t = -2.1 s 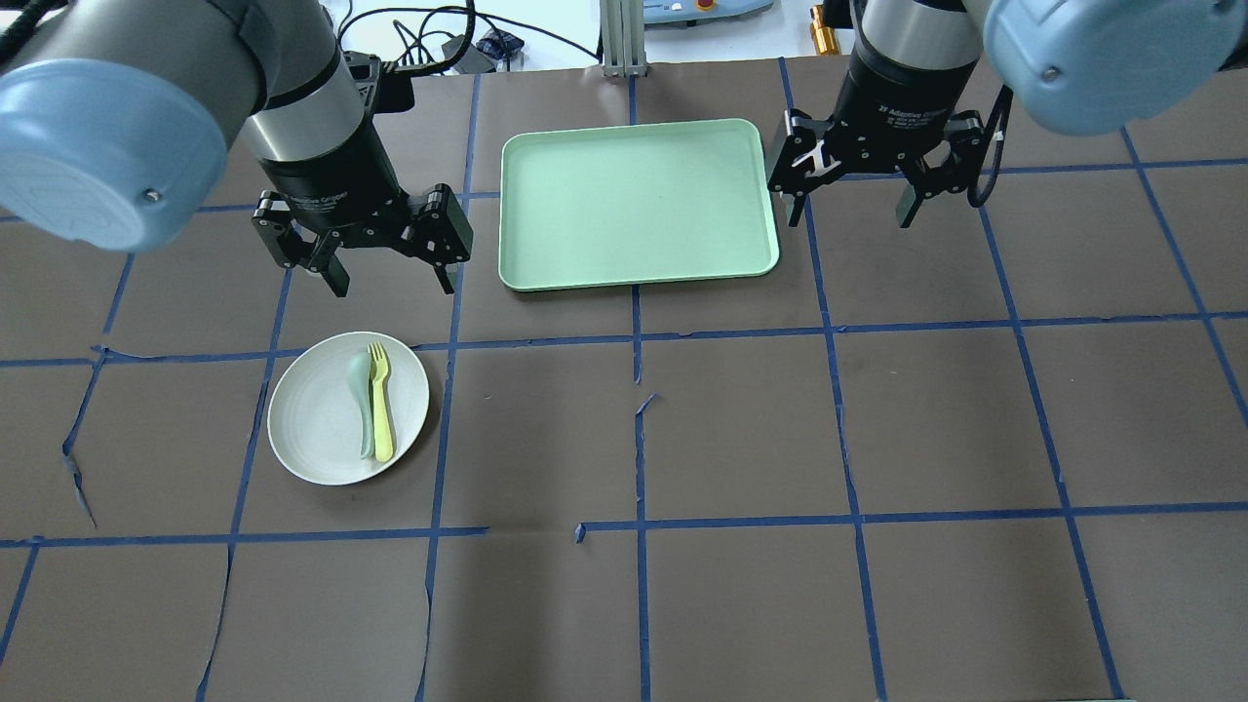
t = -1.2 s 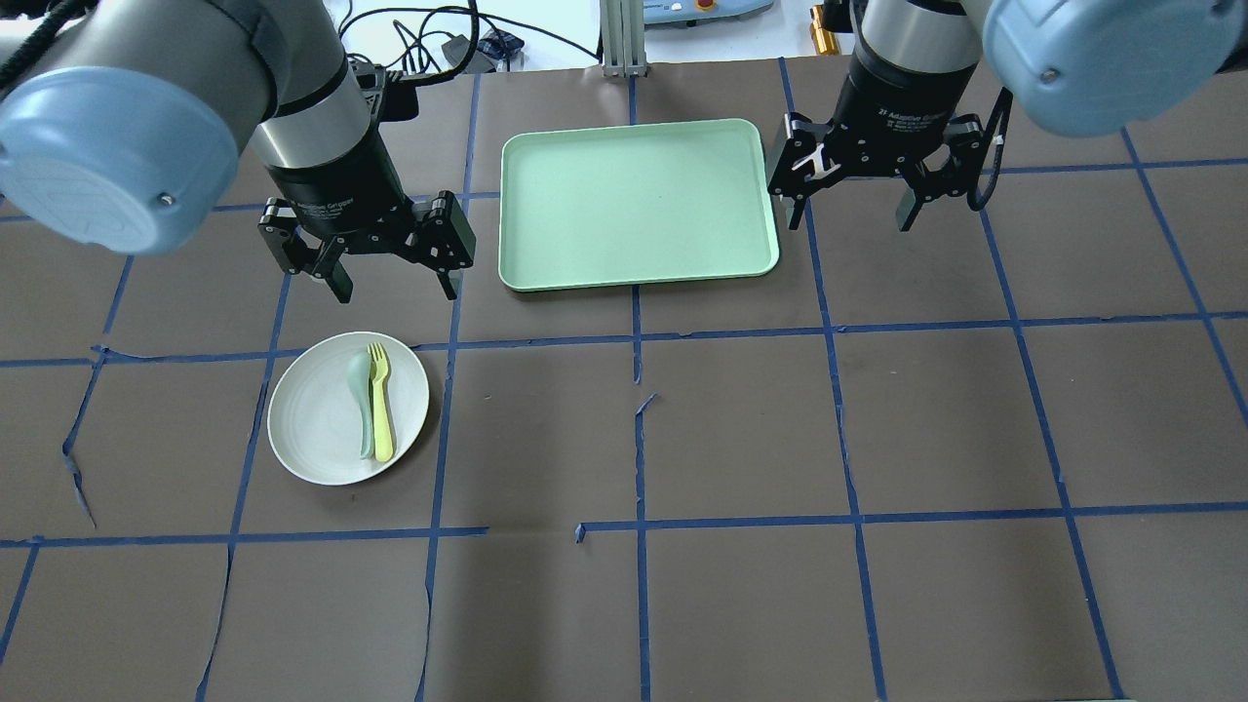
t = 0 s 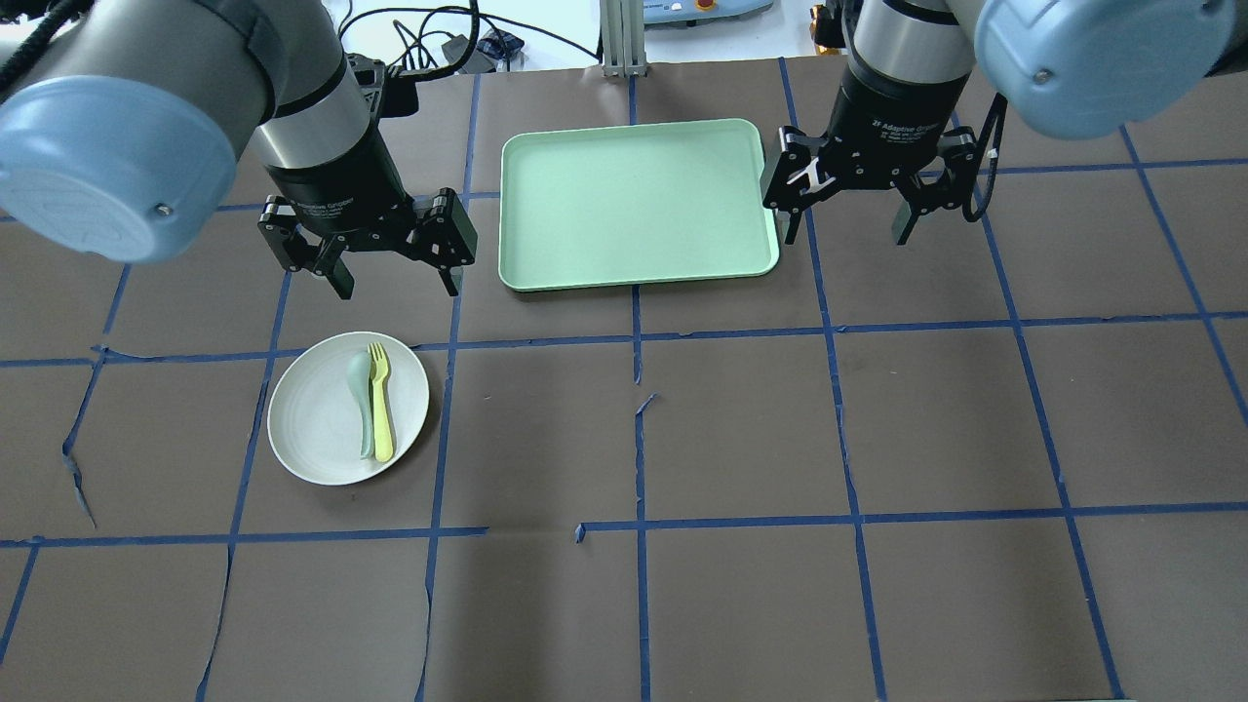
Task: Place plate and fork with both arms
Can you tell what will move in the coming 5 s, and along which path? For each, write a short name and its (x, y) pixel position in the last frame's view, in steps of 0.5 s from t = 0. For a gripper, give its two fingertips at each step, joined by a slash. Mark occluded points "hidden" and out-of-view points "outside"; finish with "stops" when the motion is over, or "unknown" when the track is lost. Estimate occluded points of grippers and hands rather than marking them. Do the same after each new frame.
white round plate: (349, 408) (349, 408) (349, 408) (349, 408) (349, 408) (348, 408) (338, 413) (334, 402) (336, 365) (408, 303) (504, 235)
yellow plastic fork: (380, 402) (380, 402) (380, 402) (380, 402) (380, 402) (380, 402) (367, 409) (363, 401) (370, 368) (439, 305) (530, 237)
pale green spoon: (363, 402) (363, 402) (363, 402) (363, 402) (363, 402) (362, 402) (350, 409) (346, 398) (350, 364) (419, 304) (511, 238)
robot's left gripper: (356, 293)/(453, 289) (354, 302)/(452, 297) (321, 316)/(413, 309) (260, 352)/(337, 345) (231, 402)/(293, 397) (242, 429)/(298, 425) (267, 433)/(289, 432) (262, 406)/(269, 405) (263, 374)/(266, 373) (322, 323)/(325, 322) (432, 252)/(435, 251)
robot's right gripper: (793, 236)/(893, 238) (792, 244)/(891, 245) (791, 260)/(888, 261) (789, 259)/(885, 260) (785, 261)/(881, 263) (783, 256)/(877, 258) (782, 252)/(876, 253) (781, 254)/(875, 256) (782, 257)/(875, 259) (781, 266)/(874, 268) (778, 276)/(870, 277)

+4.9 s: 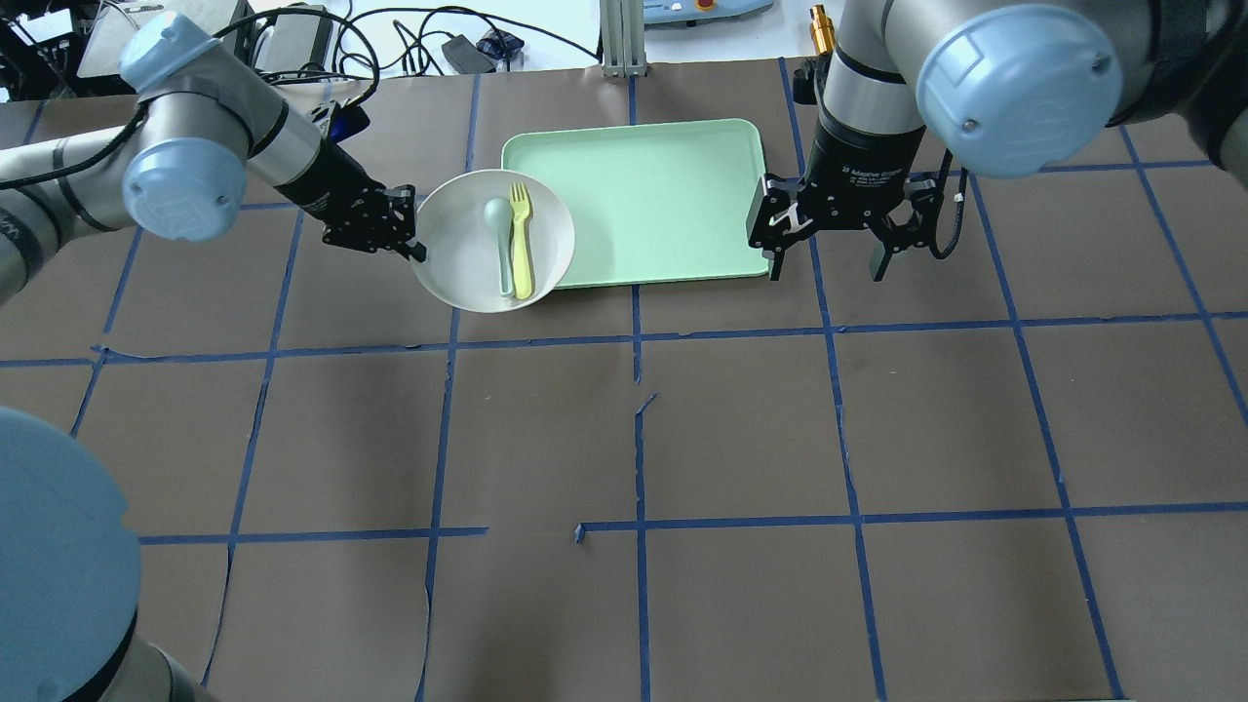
white round plate: (493, 240) (580, 204) (617, 202) (630, 212) stops
yellow plastic fork: (521, 242) (602, 206) (639, 203) (651, 212) stops
pale green spoon: (501, 242) (584, 210) (621, 206) (634, 217) stops
robot's left gripper: (421, 258)/(424, 256) (511, 222)/(514, 221) (549, 217)/(552, 216) (562, 225)/(565, 224) (553, 207)/(584, 193) (484, 205)/(545, 191) (381, 227)/(454, 231) (371, 246)/(446, 252) (376, 243)/(451, 247) stops
robot's right gripper: (779, 274)/(871, 275) (774, 283)/(866, 284) (768, 285)/(860, 286) (767, 285)/(859, 286) (763, 266)/(854, 267) (715, 216)/(798, 221) (655, 194)/(726, 201) (645, 192)/(685, 197) (651, 203)/(675, 206) (649, 212)/(674, 215) (648, 220)/(673, 223)

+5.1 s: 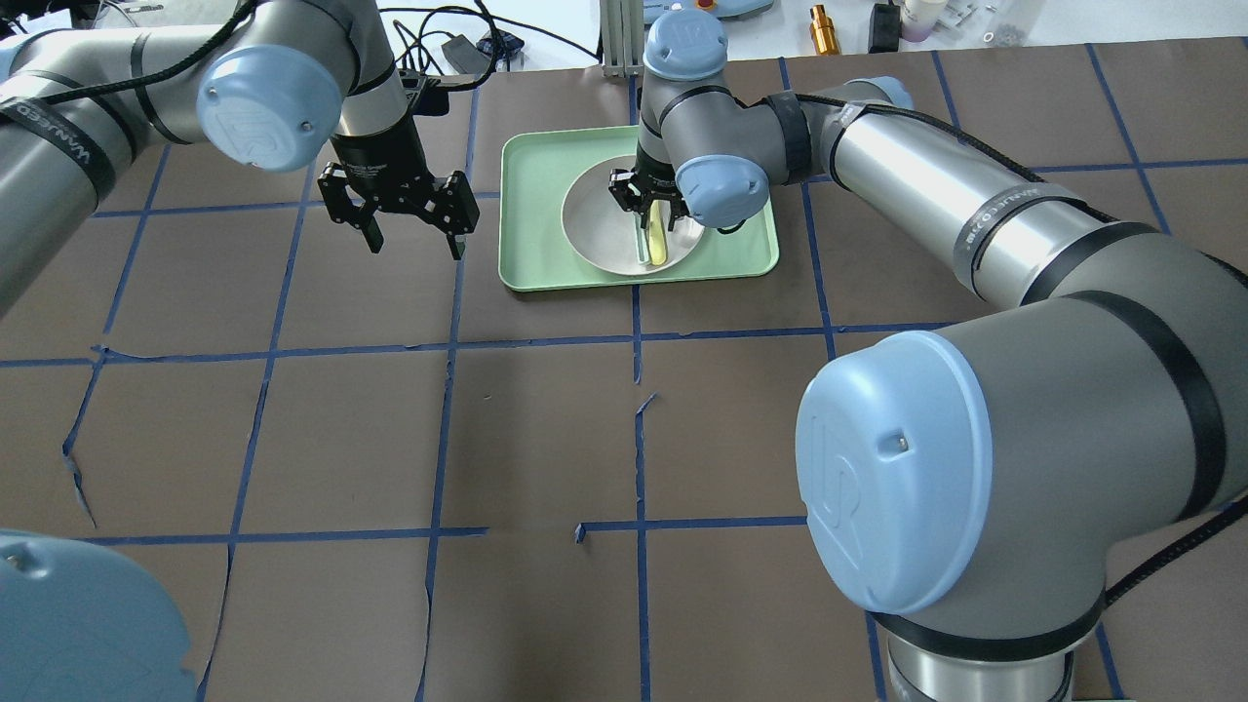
yellow plastic fork: (655, 215) (655, 212) (655, 210) (668, 192) (712, 172) (735, 191) (733, 197) stops
robot's left gripper: (382, 250)/(457, 255) (382, 250)/(457, 255) (383, 254)/(457, 259) (383, 259)/(457, 264) (383, 264)/(457, 269) (390, 276)/(463, 281) (391, 284)/(465, 289) (389, 280)/(463, 285) (376, 261)/(455, 263) (343, 258)/(435, 255) (366, 230)/(456, 222)
robot's right gripper: (648, 221)/(673, 223) (650, 225)/(673, 227) (659, 225)/(665, 226) (662, 194)/(668, 195) (710, 173)/(716, 173) (732, 203)/(737, 204) (730, 207)/(736, 208) (721, 204)/(765, 206) (764, 235)/(837, 232) (806, 238)/(895, 232) (818, 235)/(921, 233)

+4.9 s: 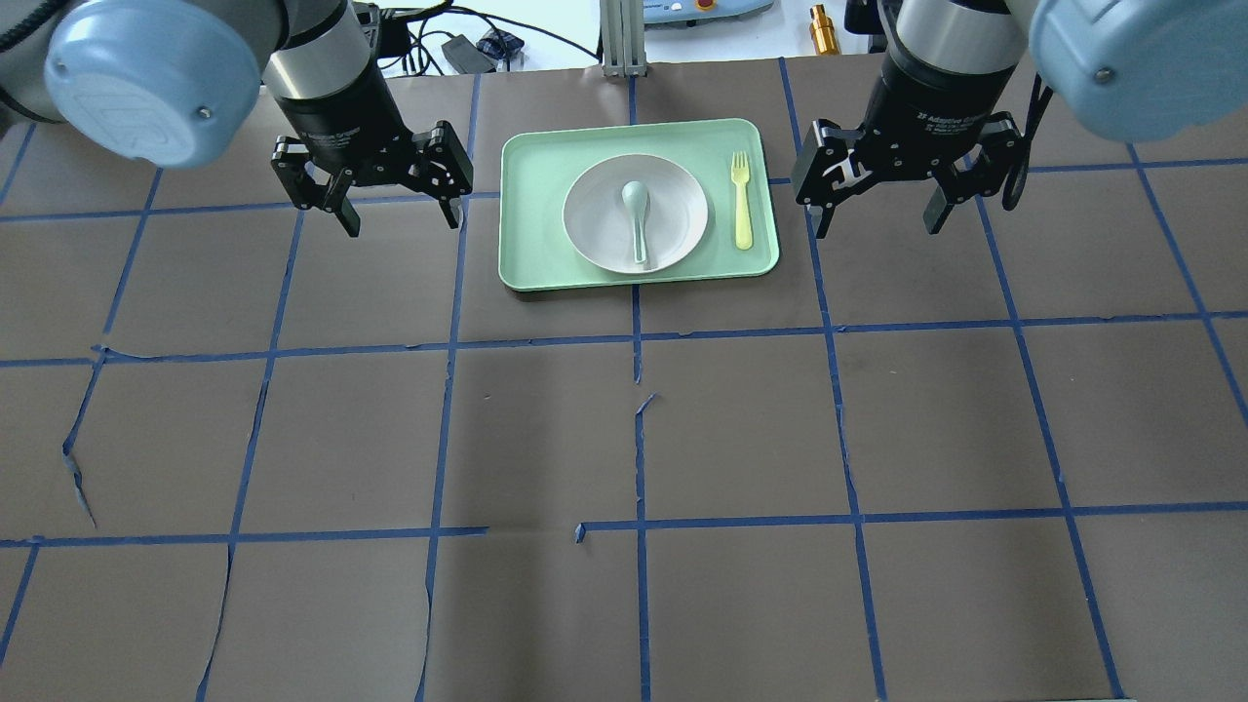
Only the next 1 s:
robot's left gripper: (361, 232)/(452, 223) (369, 220)/(458, 219) (331, 230)/(426, 230)
robot's right gripper: (820, 231)/(923, 228) (787, 249)/(891, 247) (778, 239)/(878, 236)

